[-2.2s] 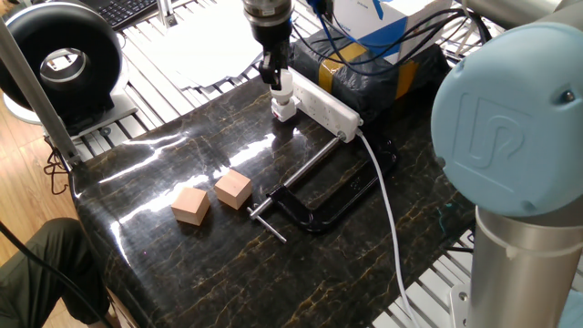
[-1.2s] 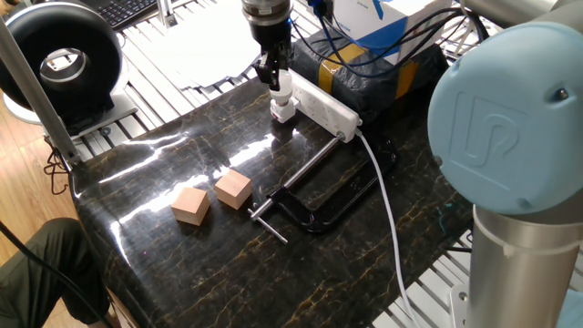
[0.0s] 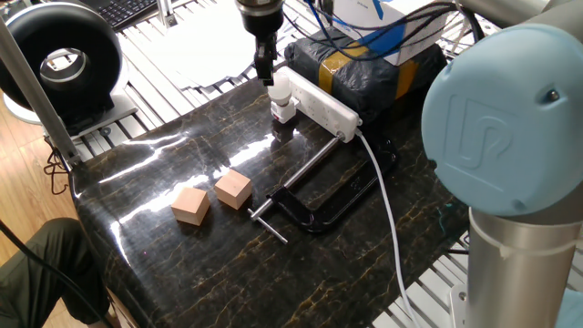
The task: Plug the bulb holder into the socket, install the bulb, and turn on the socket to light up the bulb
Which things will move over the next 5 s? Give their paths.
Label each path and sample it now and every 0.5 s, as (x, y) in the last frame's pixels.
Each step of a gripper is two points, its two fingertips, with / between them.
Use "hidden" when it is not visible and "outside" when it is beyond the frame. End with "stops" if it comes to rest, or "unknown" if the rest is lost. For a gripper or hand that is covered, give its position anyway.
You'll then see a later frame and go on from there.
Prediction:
white light bulb: (279, 87) (279, 87) (279, 87) (279, 87) (279, 87) (279, 87) (285, 84) (291, 81) (296, 79) stops
white bulb holder with red switch: (284, 109) (284, 109) (284, 109) (284, 109) (284, 109) (285, 109) (289, 107) (293, 105) stops
gripper: (268, 84)/(271, 61) (252, 80)/(252, 78) (247, 105)/(247, 105) (257, 116)/(256, 115) (267, 116)/(266, 115) (272, 110)/(272, 110) (279, 106)/(279, 106) (287, 106)/(287, 105) stops

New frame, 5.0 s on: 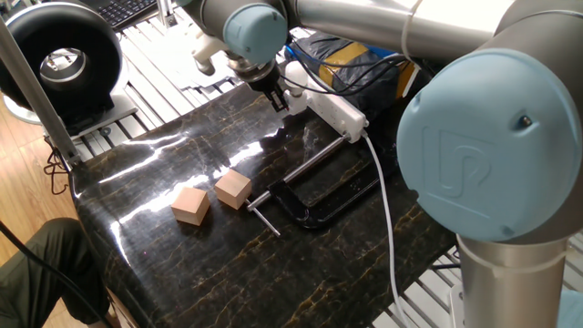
gripper: (290, 103)/(289, 103) (284, 103)/(284, 102) (276, 105)/(276, 105) (271, 100)/(271, 100) (266, 86)/(265, 84) (265, 55)/(264, 54) (283, 50)/(274, 36) (292, 50)/(277, 35) (295, 51)/(276, 36) (296, 64)/(275, 49) (300, 69)/(278, 55)

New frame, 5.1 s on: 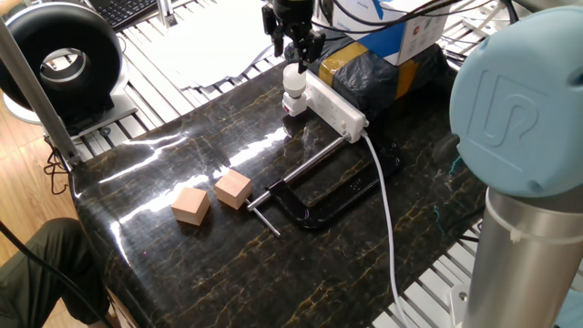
gripper: (300, 71)/(278, 56) (302, 75)/(280, 60) (304, 79)/(282, 64) (304, 82)/(284, 67) (299, 81)/(288, 73) (297, 78)/(297, 77) (299, 79)/(299, 78) stops

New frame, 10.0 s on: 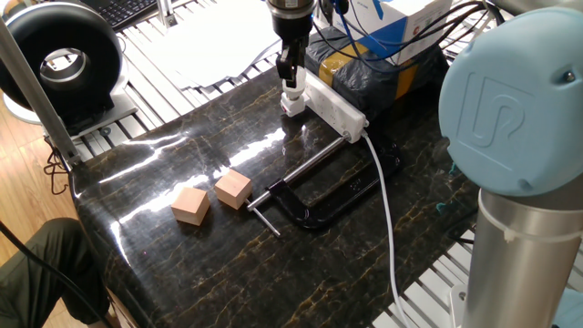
gripper: (290, 86)/(290, 85) (289, 86)/(289, 86) (287, 88)/(291, 83) (283, 91)/(291, 79) (285, 91)/(294, 75) (286, 90)/(295, 71) (283, 85)/(290, 65) (276, 84)/(279, 63) (266, 89)/(265, 75) (258, 97)/(258, 97) (263, 108)/(263, 107)

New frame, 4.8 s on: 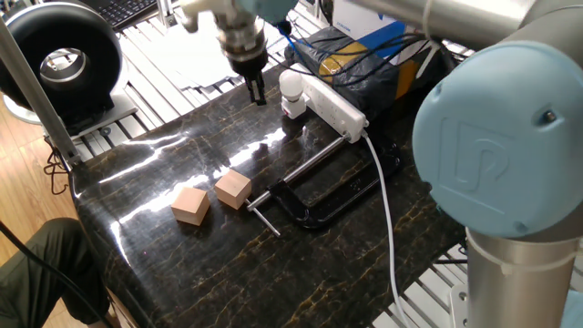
gripper: (261, 103)/(261, 103) (269, 111)/(269, 110) (280, 112)/(280, 111) (287, 109)/(287, 108) (292, 106)/(292, 106) (296, 104)/(296, 104) (292, 104)/(292, 103) (285, 107)/(285, 107) (278, 109)/(278, 109) (273, 99)/(270, 93) (286, 79)/(275, 67)

